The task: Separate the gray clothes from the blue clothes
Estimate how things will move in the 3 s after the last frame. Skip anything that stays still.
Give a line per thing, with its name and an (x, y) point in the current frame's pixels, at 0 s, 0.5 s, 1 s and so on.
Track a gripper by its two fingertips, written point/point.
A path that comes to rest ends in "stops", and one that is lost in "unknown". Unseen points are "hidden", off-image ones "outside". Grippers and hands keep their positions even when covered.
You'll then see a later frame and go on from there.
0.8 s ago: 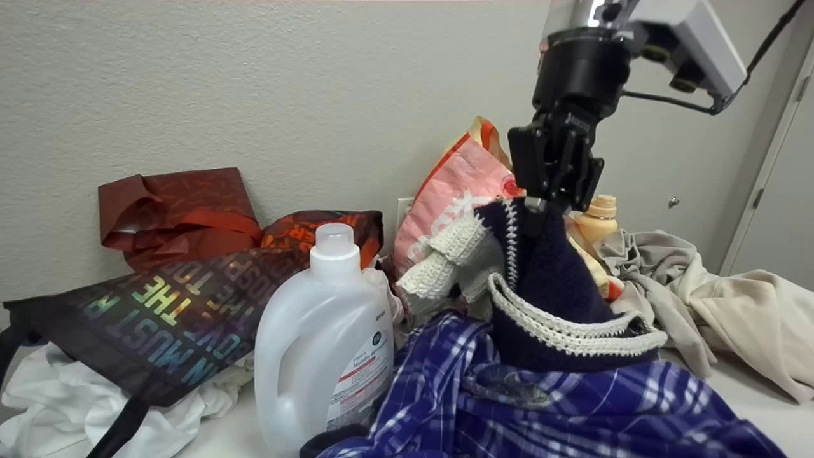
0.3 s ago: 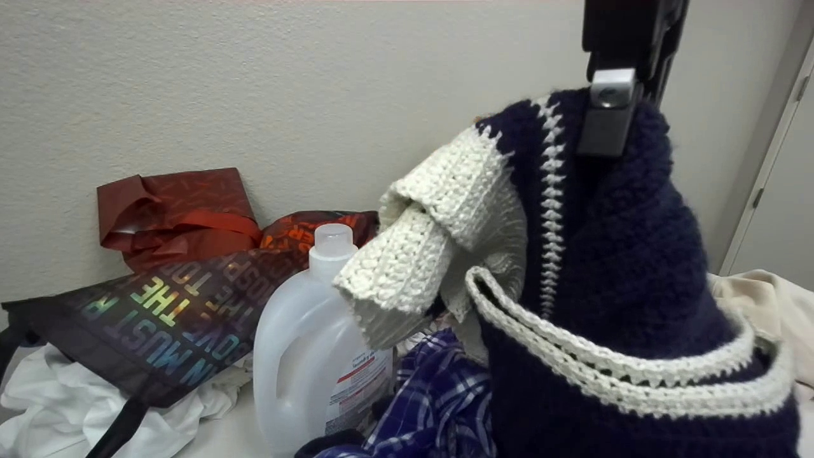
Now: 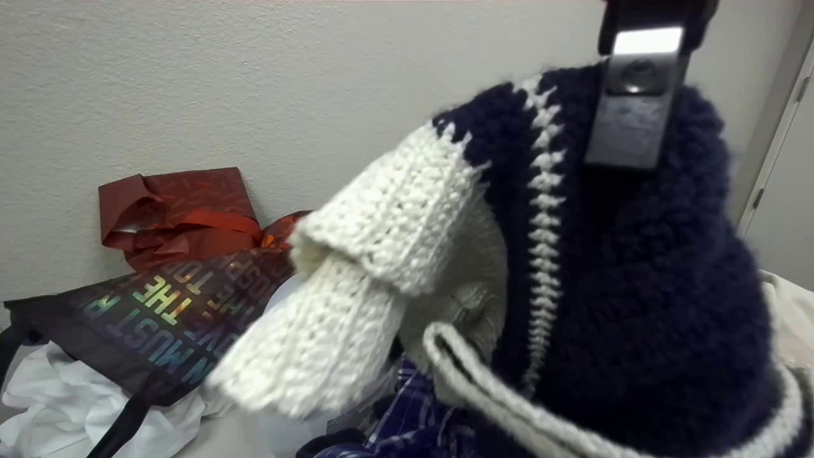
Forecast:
navy and white crocheted sweater: (560, 293) (309, 316) (140, 394) (203, 426) hidden hidden hidden
black robot gripper: (621, 168)/(639, 173) (540, 439)/(612, 439) (114, 382)/(142, 366) (99, 430)/(147, 375) (59, 358)/(220, 313) (270, 277)/(378, 255) (481, 197)/(535, 197)

